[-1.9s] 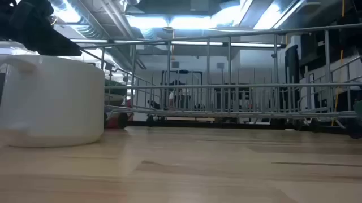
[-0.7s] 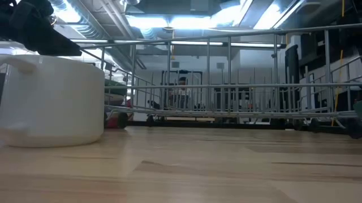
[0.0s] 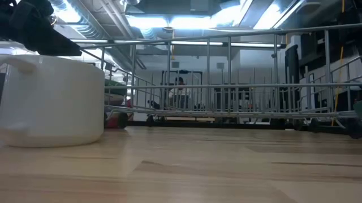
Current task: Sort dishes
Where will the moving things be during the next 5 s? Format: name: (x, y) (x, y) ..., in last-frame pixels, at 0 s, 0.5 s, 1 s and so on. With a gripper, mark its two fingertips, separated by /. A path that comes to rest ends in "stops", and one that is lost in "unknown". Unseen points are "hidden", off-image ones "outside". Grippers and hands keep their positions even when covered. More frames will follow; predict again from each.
robot's right gripper: (343, 13)/(323, 23) (335, 22)/(317, 30) outside/(343, 2) outside outside outside outside outside outside outside outside

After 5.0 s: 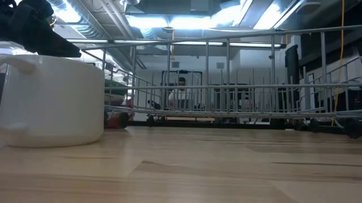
dark green plate: hidden hidden hidden hidden hidden (298, 0) (280, 0) (234, 4) (207, 7) hidden hidden
robot's left gripper: (82, 55)/(80, 51) (82, 55)/(80, 51) (82, 55)/(80, 51) (82, 55)/(80, 51) (82, 55)/(80, 51) (82, 54)/(80, 51) (88, 29)/(88, 17) outside outside outside outside
robot's right gripper: outside outside outside outside outside outside outside (236, 10)/(236, 10) outside outside outside

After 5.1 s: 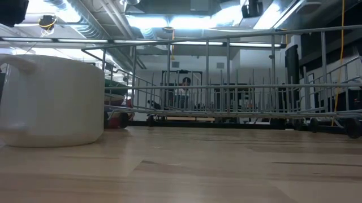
dark green plate: hidden (206, 0) (203, 0) (196, 2) (188, 6) (182, 8) (179, 14) (178, 48) (178, 57) (178, 66) (177, 74)
robot's left gripper: outside outside outside outside outside outside outside (172, 27)/(172, 26) (178, 42)/(178, 42) (175, 44)/(175, 44) (175, 55)/(175, 55)
robot's right gripper: outside (235, 16)/(235, 16) (235, 18)/(235, 18) (234, 23)/(234, 24) (223, 27)/(226, 31) (223, 35)/(225, 37) (235, 36)/(237, 36) (240, 38)/(242, 37) stops

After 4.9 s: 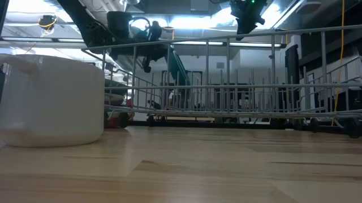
dark green plate: (178, 73) (177, 79) (176, 85) stops
robot's left gripper: (174, 51)/(174, 51) (174, 66)/(175, 65) (169, 75)/(173, 68) (165, 81)/(170, 74) (168, 76)/(172, 69) (157, 76)/(163, 69) (150, 59)/(155, 50) (158, 40)/(156, 27) (108, 46)/(104, 34) (65, 65)/(63, 57) (64, 78)/(59, 73)
robot's right gripper: (239, 39)/(241, 39) (239, 39)/(241, 39) (242, 40)/(243, 40) (244, 41)/(246, 41) (244, 41)/(245, 41) (244, 41)/(246, 41) (252, 43)/(253, 44) (252, 32)/(252, 34) (251, 27)/(251, 29) (246, 26)/(246, 28) (243, 26)/(243, 27)

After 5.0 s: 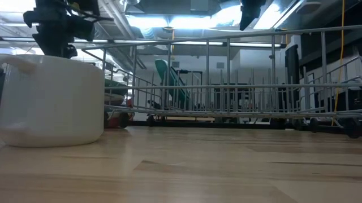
light green plate: (92, 87) (92, 87) (86, 84) (82, 75) (86, 61) (100, 42) (136, 24) (198, 18) (203, 45) (204, 59) (203, 65)
robot's left gripper: (64, 78)/(59, 73) (62, 85)/(58, 81) (56, 83)/(56, 82) (65, 67)/(65, 67) (85, 46)/(85, 46) (108, 17)/(108, 17) outside outside (204, 18)/(204, 18) (204, 30)/(204, 30) (203, 33)/(203, 33)
robot's right gripper: (243, 26)/(243, 27) (243, 26)/(243, 27) (243, 26)/(243, 28) (243, 26)/(243, 28) (243, 26)/(243, 28) (244, 29)/(245, 30) (248, 35)/(248, 35) (257, 45)/(258, 45) (263, 48)/(264, 48) (259, 47)/(261, 48) (260, 47)/(261, 48)

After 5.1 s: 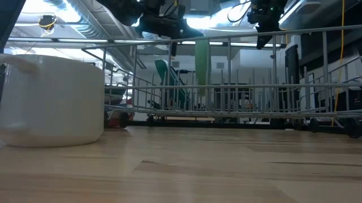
light green plate: (203, 67) (200, 73) (198, 78) (196, 79) (194, 80) (194, 81) (192, 83) stops
robot's left gripper: (202, 36)/(202, 36) (198, 44)/(199, 44) (195, 52)/(197, 49) (193, 54)/(197, 48) (192, 55)/(195, 49) (189, 53)/(193, 47) (184, 52)/(188, 46) (193, 29)/(196, 23) (176, 19)/(177, 13) (128, 35)/(127, 30) (94, 46)/(92, 44)
robot's right gripper: (260, 47)/(261, 48) (260, 47)/(261, 48) (260, 47)/(261, 48) (260, 47)/(261, 48) (260, 47)/(261, 48) (260, 47)/(261, 48) (260, 47)/(261, 48) (260, 50)/(261, 51) (263, 69)/(264, 70) (253, 62)/(254, 64) (247, 59)/(247, 60)

